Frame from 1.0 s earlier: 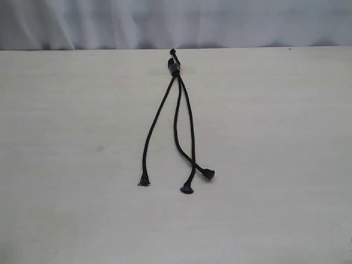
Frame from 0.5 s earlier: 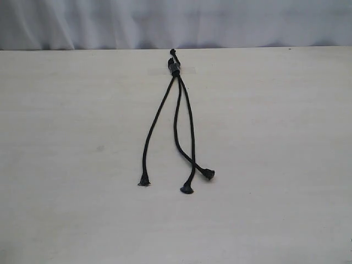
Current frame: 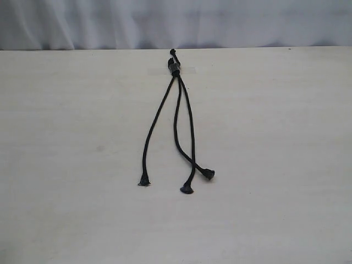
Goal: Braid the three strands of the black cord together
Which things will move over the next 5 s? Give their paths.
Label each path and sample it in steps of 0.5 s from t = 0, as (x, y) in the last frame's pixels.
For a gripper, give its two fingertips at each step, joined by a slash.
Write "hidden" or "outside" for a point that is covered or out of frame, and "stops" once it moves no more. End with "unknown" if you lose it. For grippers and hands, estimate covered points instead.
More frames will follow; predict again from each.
black three-strand cord: (175, 124) (175, 124) (175, 124) (175, 124) (175, 124) (175, 124) (173, 124) (169, 123) (163, 124) stops
robot's left gripper: outside outside outside outside outside outside (46, 146)/(46, 146) (46, 146)/(46, 146) (47, 146)/(47, 146) (45, 151)/(45, 151) (45, 152)/(45, 152)
robot's right gripper: outside outside outside outside (294, 145)/(297, 145) (215, 156)/(217, 155) (197, 174)/(212, 163) (177, 159)/(179, 158) (98, 184)/(104, 181) (129, 172)/(148, 162) (152, 177)/(154, 176)

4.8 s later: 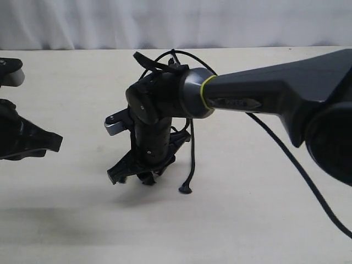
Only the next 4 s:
black three-strand cord: (162, 124) (164, 120) (172, 123) (180, 125) (188, 127) (185, 123) (182, 119) (171, 121) (163, 124)
robot's left gripper: (45, 152)/(45, 152) (44, 153)/(44, 153) (31, 184)/(31, 184) (80, 155)/(80, 155) (179, 163)/(179, 164) (186, 173)/(206, 183) (182, 145)/(182, 145) (126, 157)/(127, 158) (123, 170)/(138, 178)
robot's right gripper: (142, 183)/(157, 174) (171, 142)/(173, 140) (245, 158)/(247, 157) (246, 128)/(272, 125) (284, 131)/(312, 136) (296, 109)/(326, 114) (296, 111)/(326, 117) (296, 112)/(326, 117) (296, 115)/(326, 120)

